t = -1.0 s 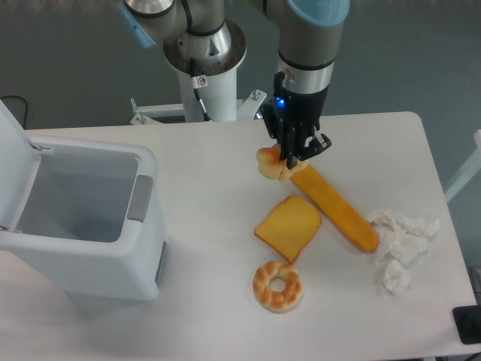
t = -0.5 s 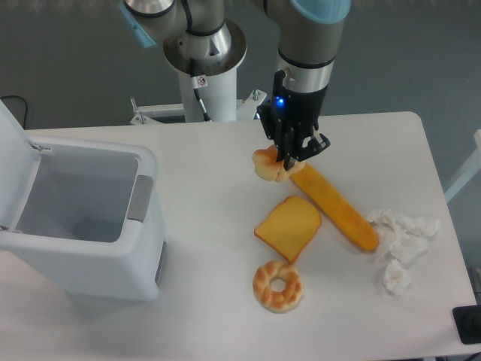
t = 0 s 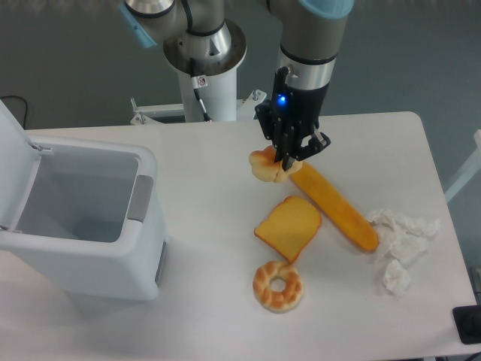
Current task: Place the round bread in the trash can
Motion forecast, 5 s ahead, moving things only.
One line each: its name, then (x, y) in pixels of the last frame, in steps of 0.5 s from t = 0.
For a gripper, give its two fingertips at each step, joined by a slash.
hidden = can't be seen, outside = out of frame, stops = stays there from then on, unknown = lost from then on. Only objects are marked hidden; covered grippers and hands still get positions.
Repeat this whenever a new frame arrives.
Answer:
round bread roll: (274, 165) (273, 165) (272, 165) (258, 174) (231, 184) (202, 180) (154, 173) (98, 173) (75, 186) (94, 234) (100, 227)
gripper: (291, 170)/(283, 163) (290, 171)/(281, 165) (289, 171)/(280, 165) (278, 179)/(268, 174) (256, 185)/(245, 180) (229, 179)/(216, 174) (184, 172)/(170, 166) (130, 175)/(114, 167) (99, 176)/(76, 163) (105, 184)/(60, 156) (115, 185)/(58, 150)

